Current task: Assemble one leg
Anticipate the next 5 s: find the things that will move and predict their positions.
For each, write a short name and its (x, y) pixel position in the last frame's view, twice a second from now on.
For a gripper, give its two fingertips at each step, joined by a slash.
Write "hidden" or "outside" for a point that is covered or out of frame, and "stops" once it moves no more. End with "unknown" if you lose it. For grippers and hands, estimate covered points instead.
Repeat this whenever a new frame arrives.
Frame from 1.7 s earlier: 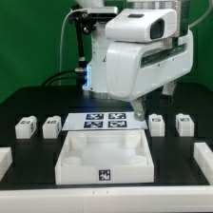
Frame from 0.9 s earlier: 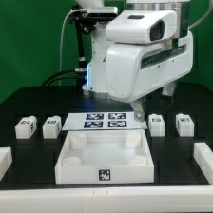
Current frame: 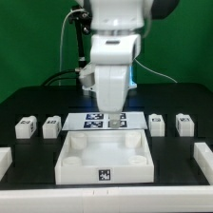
white square tabletop: (105, 157) (105, 157) (105, 157) (104, 157) (108, 159) (142, 162) (159, 165) (160, 167) stops
gripper: (119, 124)/(124, 111) (105, 145)/(106, 131) (104, 146)/(105, 135) (105, 141)/(105, 140) (105, 141)/(105, 140) (135, 145)/(135, 144) (148, 152)/(148, 151) (149, 154)/(148, 151) (151, 160)/(147, 146) (151, 160)/(146, 145) (156, 133)/(158, 121)

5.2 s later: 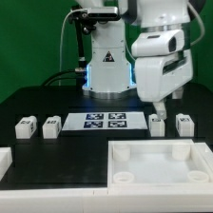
white table leg with tags: (185, 125) (185, 125) (185, 125) (185, 125) (185, 125) (185, 125) (185, 125) (185, 125) (186, 125) (187, 122) (183, 102)
gripper: (162, 120)/(172, 111) (167, 114)/(190, 106) (177, 134)/(210, 128) (175, 132)/(207, 126) (177, 120)/(208, 116) (180, 124)/(210, 119) (172, 127)/(201, 123) (175, 127)/(198, 124) (180, 126)/(193, 124) (181, 124)/(194, 122) (174, 99)/(189, 94)

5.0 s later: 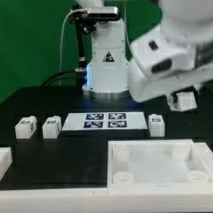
white table leg with tags: (183, 102) (183, 92) (187, 100) (191, 108) (201, 125) (204, 144) (200, 151) (199, 152) (198, 152) stops
gripper: (174, 99)/(189, 94) (174, 87)/(190, 83) (185, 86)/(202, 83) (179, 92)/(197, 90) (191, 112)/(209, 109) (192, 134)/(210, 130) (189, 139)/(207, 135) (188, 140)/(206, 137) (186, 142)/(203, 139) (185, 142)/(207, 138) (177, 144)/outside

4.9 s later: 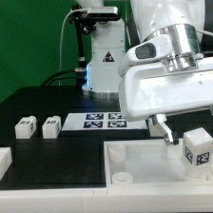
white square tabletop: (157, 167) (157, 167) (157, 167) (157, 167) (157, 167) (157, 167) (159, 165) (160, 165) (161, 167) stops
white table leg with tags: (198, 154) (198, 154) (198, 154) (198, 154) (198, 154) (198, 154) (195, 154) (197, 153) (202, 153) (204, 153) (204, 153)
gripper: (178, 144)/outside (176, 144)/outside (180, 136)/outside (189, 140)/outside (185, 151)/outside (182, 155)/outside (187, 151)/(208, 148) (181, 145)/(199, 147) (199, 141)/(208, 147) (207, 141)/(211, 148) (192, 140)/outside

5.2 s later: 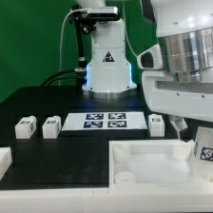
white table leg with tags: (204, 153) (204, 153) (202, 153) (201, 154) (201, 155) (201, 155) (201, 155) (201, 155) (199, 155) (201, 156) (202, 156)
gripper: (188, 142)/outside (183, 146)/outside (195, 145)/(211, 149) (196, 147)/(203, 154) (198, 145)/(204, 158) (190, 143)/outside (182, 149)/outside (193, 149)/outside (193, 148)/(204, 154) (194, 147)/outside (184, 149)/outside

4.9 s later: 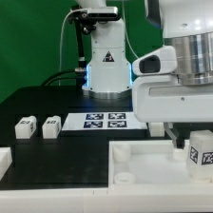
gripper: (185, 148)/outside (179, 155)/outside (191, 152)/(211, 151) (189, 149)/(203, 155) (188, 148)/(209, 157) (180, 149)/outside (178, 152)/outside (191, 150)/(211, 152) (196, 148)/(207, 155) (193, 147)/(211, 157) (181, 149)/outside

